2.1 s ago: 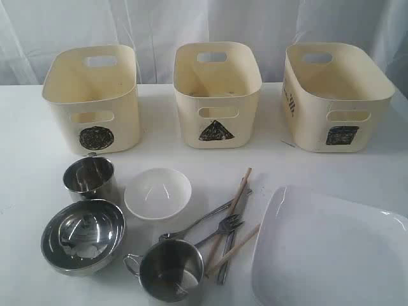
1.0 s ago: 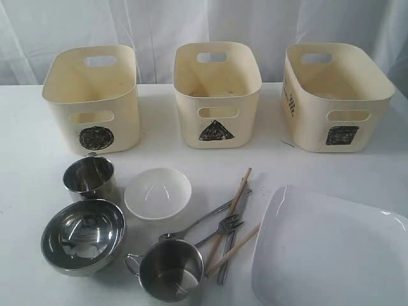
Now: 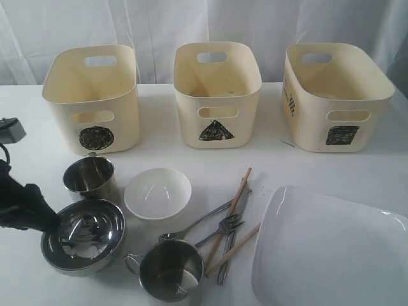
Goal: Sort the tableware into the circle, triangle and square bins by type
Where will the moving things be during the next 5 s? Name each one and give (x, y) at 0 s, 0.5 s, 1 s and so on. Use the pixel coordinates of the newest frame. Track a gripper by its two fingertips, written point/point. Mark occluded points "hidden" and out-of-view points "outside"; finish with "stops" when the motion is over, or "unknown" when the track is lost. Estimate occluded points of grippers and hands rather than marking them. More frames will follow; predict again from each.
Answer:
steel bowl: (84, 237) (84, 237) (70, 240) (61, 239) (55, 125) (79, 73) (96, 82) (100, 87) (101, 98) stops
black robot gripper: (56, 231)/(59, 219) (62, 245)/(51, 245) (60, 241)/(48, 242) (49, 236)/(38, 240) (42, 119)/(32, 124) (70, 66)/(60, 72) (92, 74)/(81, 82) (90, 69)/(88, 65) (75, 69)/(79, 47) (53, 98)/(51, 66) (50, 146)/(45, 118)

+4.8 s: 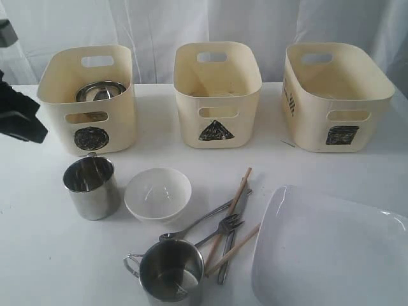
steel bowl: (101, 98) (101, 98) (101, 98) (101, 98) (101, 98) (101, 98) (101, 97) (98, 96) (86, 101) (87, 101) hidden
steel mug: (92, 187) (92, 187) (92, 187) (92, 187) (81, 141) (70, 95) (64, 63) (74, 82) (83, 112) (83, 112) hidden
black robot gripper: (43, 140)/(40, 107) (59, 154)/(53, 133) (75, 168)/(66, 159) (91, 182)/(80, 185) (80, 135)/(70, 140) (69, 88)/(60, 94) (65, 54)/(56, 61) (85, 71)/(73, 77) (88, 69)/(80, 72) (92, 51)/(95, 42) (126, 152)/(111, 152)

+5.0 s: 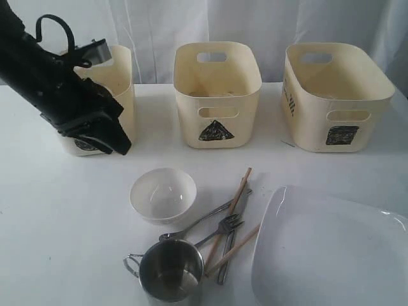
steel bowl: hidden (87, 101) (87, 101) (87, 101) hidden (89, 101) (92, 98) (97, 94) (99, 93) (99, 93) hidden
small white bowl: (163, 196) (163, 196) (163, 196) (163, 196) (159, 180) (102, 98) (77, 64) (91, 82) (98, 88) (99, 89) hidden
black robot gripper: (126, 152)/(111, 152) (136, 173)/(112, 172) (152, 189)/(126, 185) (153, 200)/(130, 195) (145, 182)/(132, 178) (97, 95)/(82, 95) (75, 58)/(57, 61) (84, 76)/(67, 79) (81, 76)/(64, 74) (131, 188)/(107, 175) (158, 236)/(133, 222)

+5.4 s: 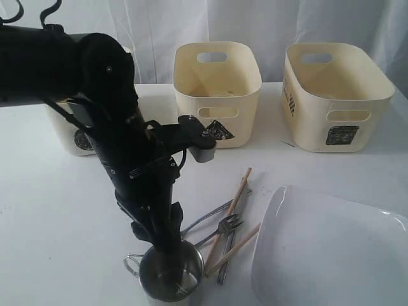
steel mug with wire handle: (170, 275) (170, 275) (170, 275) (167, 269) (152, 235) (138, 201) (95, 103) (72, 39) (91, 50) hidden hidden
black robot gripper: (172, 254)/(147, 242) (166, 259)/(141, 245) (161, 265)/(138, 251) (159, 267)/(144, 258) (146, 232)/(133, 223) (133, 197)/(122, 187) (94, 105)/(82, 100) (75, 45)/(62, 44) (97, 52)/(84, 54) (98, 58)/(94, 52) (99, 65)/(105, 51)

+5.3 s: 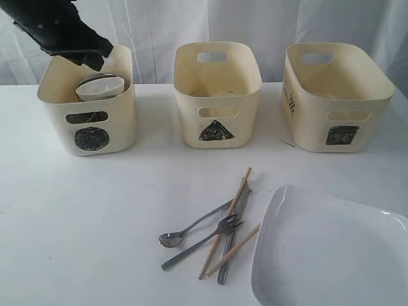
metal spoon: (201, 220) (201, 220) (201, 220) (201, 220) (201, 220) (201, 220) (201, 220) (201, 220) (201, 220) (194, 225) (152, 204)
metal fork: (205, 241) (205, 241) (205, 241) (205, 241) (205, 241) (205, 241) (205, 241) (205, 241) (205, 241) (204, 241) (187, 239)
metal table knife: (233, 231) (233, 231) (233, 231) (233, 231) (233, 231) (233, 231) (233, 231) (233, 231) (233, 231) (231, 232) (206, 223)
wooden chopstick: (225, 223) (225, 223) (225, 223) (225, 223) (225, 223) (225, 223) (225, 223) (225, 223) (225, 223) (223, 223) (199, 216)
black robot gripper: (100, 69)/(111, 50) (113, 70)/(101, 66) (160, 136)/(149, 133) (191, 194)/(179, 186) (198, 223)/(184, 213) (197, 231)/(185, 221) (194, 228)/(182, 220) (196, 226)/(184, 219) (201, 228)/(189, 221) (196, 232)/(186, 231) (162, 219)/(155, 216)

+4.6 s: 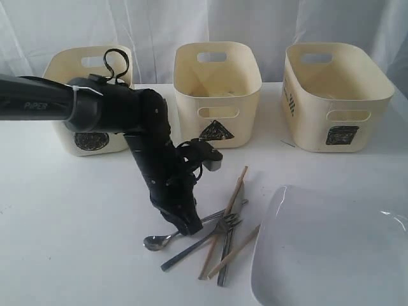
metal spoon: (193, 226) (150, 199) (147, 179) (150, 156) (179, 78) (210, 34) (226, 36) (241, 40) (255, 44) (247, 66) (234, 94)
metal fork: (203, 241) (187, 239) (185, 245) (181, 256) stops
metal table knife: (231, 232) (205, 221) (213, 217) (226, 219) stops
wooden chopstick: (223, 222) (198, 214) (190, 211) (166, 220) (149, 227) stops
wooden chopstick: (250, 237) (246, 230) (248, 228) (259, 233) (264, 238) stops
black robot gripper: (194, 233)/(185, 233) (162, 214)/(154, 211) (161, 194)/(153, 191) (163, 171)/(156, 168) (192, 99)/(185, 95) (225, 62)/(218, 58) (241, 68)/(234, 64) (252, 76)/(246, 73) (264, 84)/(257, 82) (260, 83)/(246, 79) (252, 79)/(229, 72)

